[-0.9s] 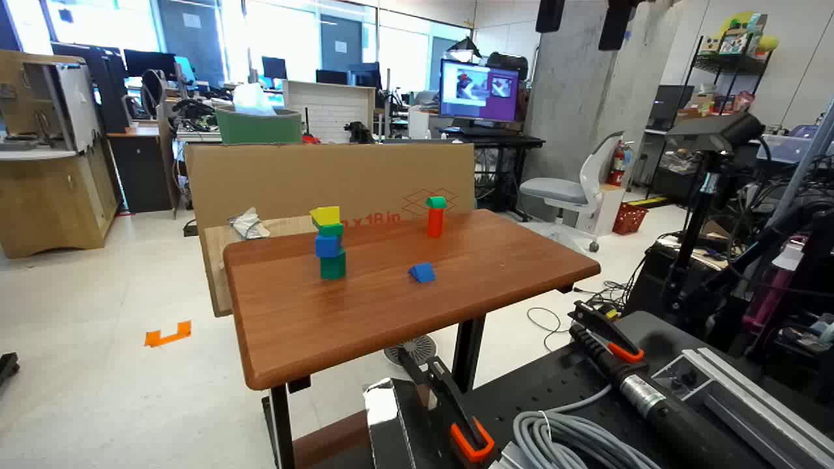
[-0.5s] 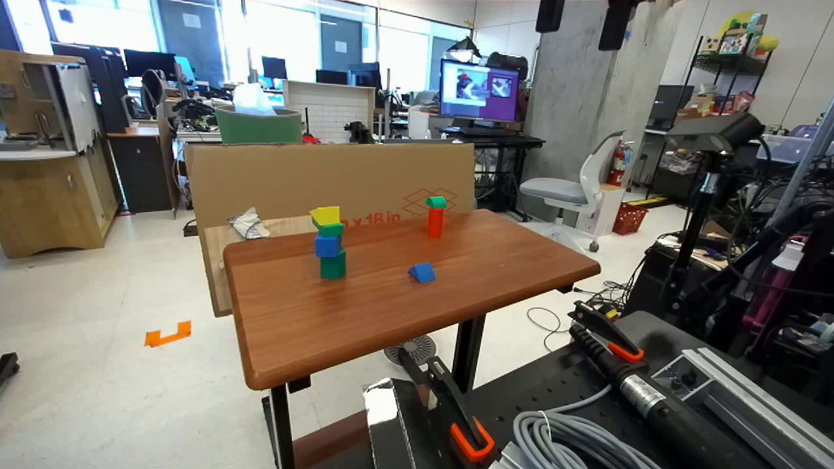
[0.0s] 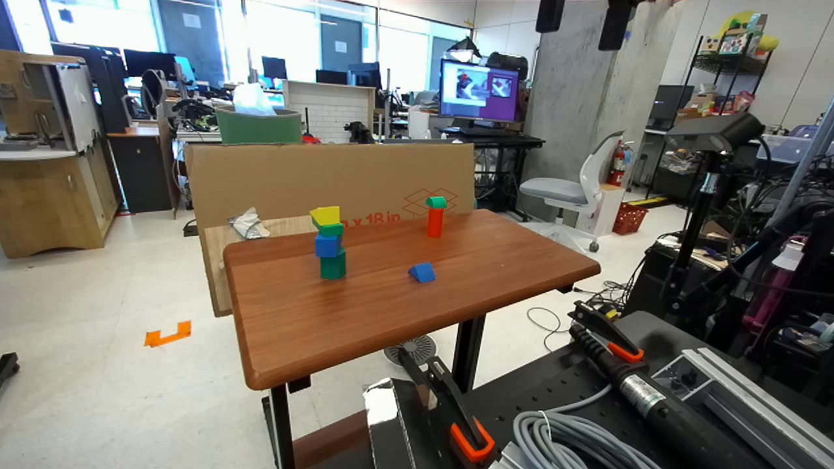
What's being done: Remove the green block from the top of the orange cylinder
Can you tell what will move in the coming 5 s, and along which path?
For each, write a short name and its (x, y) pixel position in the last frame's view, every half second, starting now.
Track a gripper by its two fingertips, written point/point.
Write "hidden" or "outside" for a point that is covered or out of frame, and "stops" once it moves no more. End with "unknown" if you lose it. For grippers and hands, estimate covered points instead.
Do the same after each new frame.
gripper: (609, 49)/(552, 34) (593, 40)/(536, 24) (540, 54)/(487, 43) (511, 80)/(464, 76) (495, 89)/(453, 87) (482, 112)/(444, 113) (475, 154)/(438, 157) (468, 176)/(433, 180) (464, 189)/(429, 194) (453, 199)/(433, 202) (448, 198)/(436, 200)

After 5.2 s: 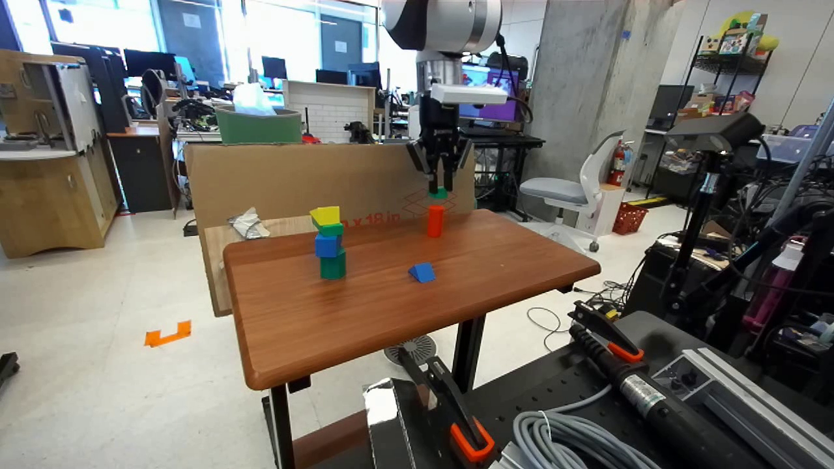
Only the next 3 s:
small green block: (438, 194) (467, 178) (489, 194) (488, 211) (482, 218) stops
gripper: (448, 191)/(436, 193) (475, 176)/(462, 177) (502, 192)/(489, 194) (498, 212)/(485, 214) (491, 216)/(478, 218) (492, 214)/(471, 216) (488, 145)/(451, 145)

